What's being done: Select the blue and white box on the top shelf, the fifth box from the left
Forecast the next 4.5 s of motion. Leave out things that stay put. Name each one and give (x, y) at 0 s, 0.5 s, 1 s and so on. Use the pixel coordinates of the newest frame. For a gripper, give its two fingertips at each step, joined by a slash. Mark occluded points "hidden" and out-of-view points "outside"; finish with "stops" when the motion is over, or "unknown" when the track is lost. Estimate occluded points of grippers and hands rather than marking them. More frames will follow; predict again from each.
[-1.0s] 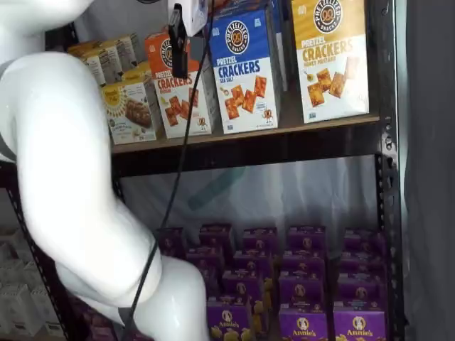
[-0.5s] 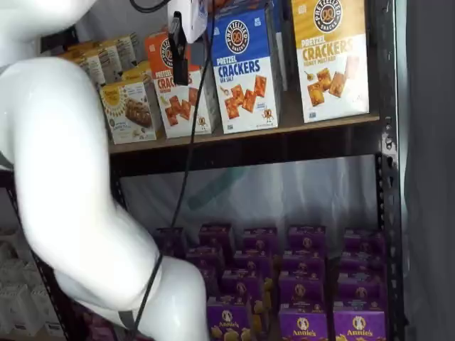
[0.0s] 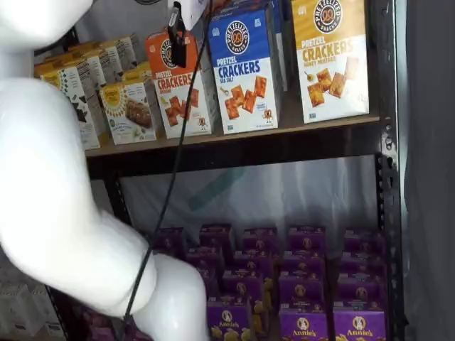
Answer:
blue and white pretzel crackers box: (245, 71) (245, 71) (245, 71) (245, 71) (245, 71) (244, 72) (244, 73) (244, 73) (243, 74) (236, 75)
black two-finger gripper: (178, 66)/(184, 66) (186, 43)/(192, 44) (198, 35)/(204, 36) (208, 33)/(215, 34) (217, 37)/(226, 36) (217, 43)/(226, 41) (217, 47)/(226, 44) (218, 48)/(226, 45) (218, 48)/(226, 45) (210, 48)/(218, 45)

